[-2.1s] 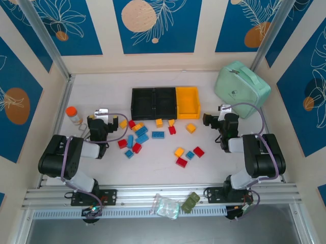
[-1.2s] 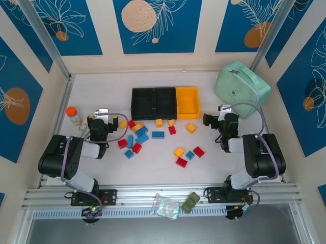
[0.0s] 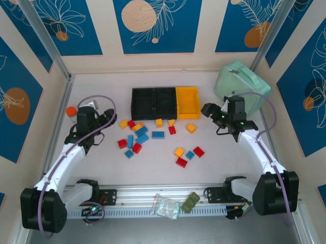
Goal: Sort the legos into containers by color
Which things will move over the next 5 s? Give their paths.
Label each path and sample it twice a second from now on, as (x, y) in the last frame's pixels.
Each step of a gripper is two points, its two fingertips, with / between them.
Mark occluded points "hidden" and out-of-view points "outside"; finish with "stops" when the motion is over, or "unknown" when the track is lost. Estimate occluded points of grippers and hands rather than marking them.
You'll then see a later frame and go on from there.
yellow square brick: (191, 128) (191, 128) (191, 128) (192, 127) (193, 117) (187, 102) (185, 102) (185, 106) stops
robot's left gripper: (101, 118)/(112, 112) (118, 136)/(128, 132) (119, 141)/(129, 137) (124, 142)/(133, 137) (136, 137)/(146, 135) (134, 137)/(145, 134) (133, 138)/(144, 136) (132, 139)/(143, 136) (133, 140)/(144, 137) (141, 143)/(152, 141) (154, 144)/(164, 146)
robot's right gripper: (204, 110)/(214, 117) (187, 124)/(199, 131) (189, 127)/(196, 131) (195, 126)/(201, 130) (193, 110)/(199, 113) (185, 99)/(191, 101) (185, 103)/(191, 105) (183, 100)/(192, 103) (185, 104)/(194, 107) (192, 123)/(204, 127) (197, 144)/(209, 150)

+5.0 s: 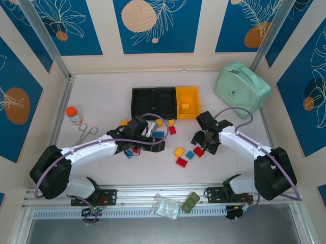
red brick: (199, 152) (199, 152) (197, 146) (186, 131) (172, 113) (166, 107) (166, 104) (163, 111) (162, 113) (162, 113) hidden
robot's left gripper: (154, 144)/(164, 146) (154, 145)/(164, 147) (152, 145)/(163, 147) (144, 142)/(156, 142) (128, 141)/(140, 139) (125, 144)/(137, 142) (125, 145)/(137, 142) (125, 145)/(137, 142) (124, 143)/(136, 141) (136, 139)/(147, 138) (149, 134)/(164, 135)
robot's right gripper: (197, 144)/(209, 150) (196, 148)/(205, 153) (197, 144)/(204, 148) (185, 125)/(192, 128) (169, 108)/(176, 111) (163, 103)/(171, 105) (164, 101)/(172, 103) (163, 99)/(173, 101) (167, 107)/(177, 109) (179, 134)/(190, 135) (193, 145)/(205, 148)

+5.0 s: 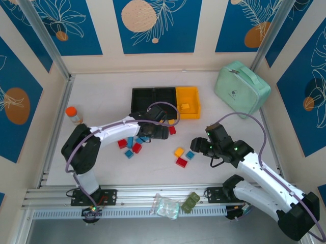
long blue brick: hidden (158, 135) (157, 135) hidden hidden hidden (143, 108) (143, 110) hidden (146, 109) (146, 109)
robot's left gripper: (149, 133)/(164, 135) (151, 133)/(166, 134) (154, 134)/(164, 135) (148, 131)/(159, 132) (136, 116)/(147, 116) (137, 106)/(147, 105) (137, 108)/(148, 108) (136, 107)/(149, 107) (135, 114)/(147, 113) (134, 133)/(146, 133) (138, 143)/(149, 143)
robot's right gripper: (194, 145)/(205, 149) (195, 147)/(206, 151) (196, 147)/(207, 151) (193, 146)/(204, 151) (184, 144)/(195, 147) (183, 145)/(194, 148) (184, 146)/(195, 148) (184, 146)/(195, 148) (186, 145)/(198, 148) (191, 145)/(202, 148) (189, 149)/(200, 153)

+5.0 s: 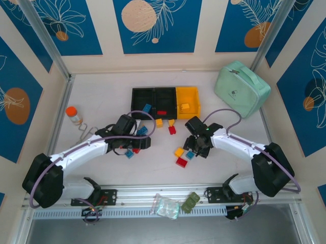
small blue brick: (190, 155) (188, 149) (185, 142) (173, 131) (150, 114) (144, 112) (140, 110) stops
robot's left gripper: (138, 143)/(149, 143) (139, 142)/(150, 143) (138, 143)/(149, 143) (123, 154)/(135, 152) (118, 158)/(130, 155) (117, 160)/(129, 157) (117, 160)/(129, 157) (121, 157)/(132, 153) (135, 156)/(145, 154) (137, 156)/(147, 155) (138, 157)/(148, 155)
robot's right gripper: (189, 149)/(200, 153) (189, 152)/(198, 156) (191, 150)/(196, 152) (169, 122)/(174, 123) (146, 109)/(150, 110) (137, 107)/(142, 108) (138, 107)/(145, 108) (151, 116)/(160, 116) (171, 141)/(182, 139) (172, 150)/(183, 147) (174, 152)/(181, 150)

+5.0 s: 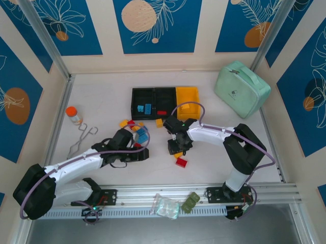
yellow square brick: (178, 154) (181, 141) (186, 116) (188, 108) stops
robot's left gripper: (138, 157)/(148, 155) (138, 156)/(149, 155) (143, 151)/(153, 150) (144, 152)/(154, 151) (144, 152)/(155, 151) (142, 150)/(153, 149) (131, 147)/(143, 146) (114, 143)/(126, 138) (115, 143)/(126, 138) (117, 144)/(124, 141) (116, 142)/(122, 139)
robot's right gripper: (174, 152)/(181, 150) (176, 140)/(182, 139) (184, 111)/(191, 111) (184, 106)/(191, 107) (184, 105)/(194, 106) (185, 105)/(195, 106) (180, 129)/(190, 129) (172, 146)/(181, 145) (170, 148)/(179, 147) stops

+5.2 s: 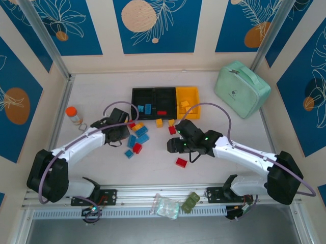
red brick: (181, 163) (181, 163) (181, 163) (181, 163) (181, 163) (181, 163) (181, 163) (181, 163) (180, 162) (176, 149) (171, 132)
robot's left gripper: (118, 135)/(124, 132) (143, 116)/(149, 115) (161, 107)/(167, 107) (165, 106)/(171, 106) (163, 106)/(172, 107) (159, 106)/(169, 107) (149, 127)/(159, 129) (139, 143)/(149, 144) (137, 146)/(148, 147) (135, 149)/(145, 149) (131, 152)/(141, 151)
robot's right gripper: (171, 146)/(180, 146) (181, 147)/(190, 147) (185, 148)/(194, 150) (186, 149)/(196, 150) (187, 148)/(196, 150) (189, 149)/(198, 150) (188, 151)/(200, 155) (180, 156)/(193, 159) (178, 160)/(188, 162) (173, 148)/(181, 150) (166, 119)/(173, 121)

